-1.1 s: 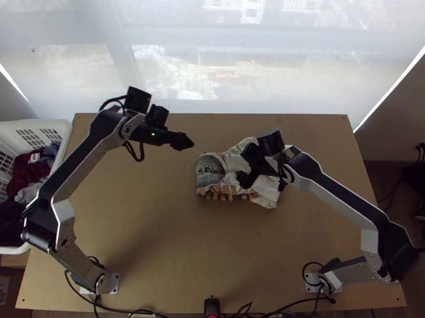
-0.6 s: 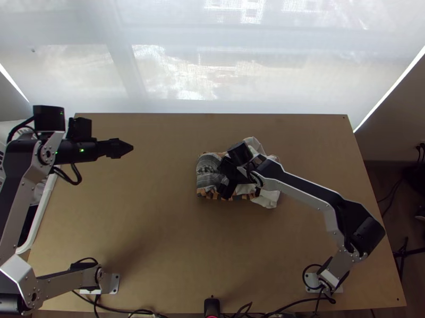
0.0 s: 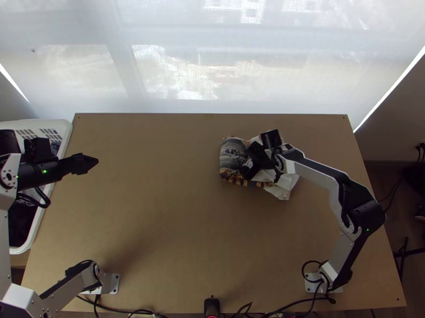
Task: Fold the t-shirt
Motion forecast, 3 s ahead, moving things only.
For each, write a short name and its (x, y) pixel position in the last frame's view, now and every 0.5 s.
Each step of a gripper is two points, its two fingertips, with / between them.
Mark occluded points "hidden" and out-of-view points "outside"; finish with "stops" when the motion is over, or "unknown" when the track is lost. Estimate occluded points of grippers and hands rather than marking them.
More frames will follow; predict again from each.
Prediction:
white printed t-shirt: (260, 165) (305, 154) (338, 153) stops
robot's left gripper: (80, 167)/(100, 162) (75, 172)/(96, 167) (74, 177)/(95, 172) (62, 178)/(87, 175) (59, 197)/(86, 192) (47, 203)/(75, 194) (60, 212)/(84, 203)
robot's right gripper: (242, 171)/(255, 157) (283, 153)/(301, 144) (317, 144)/(337, 140) (322, 117)/(344, 114) (298, 154)/(323, 149) (304, 194)/(330, 191) (324, 194)/(351, 198)

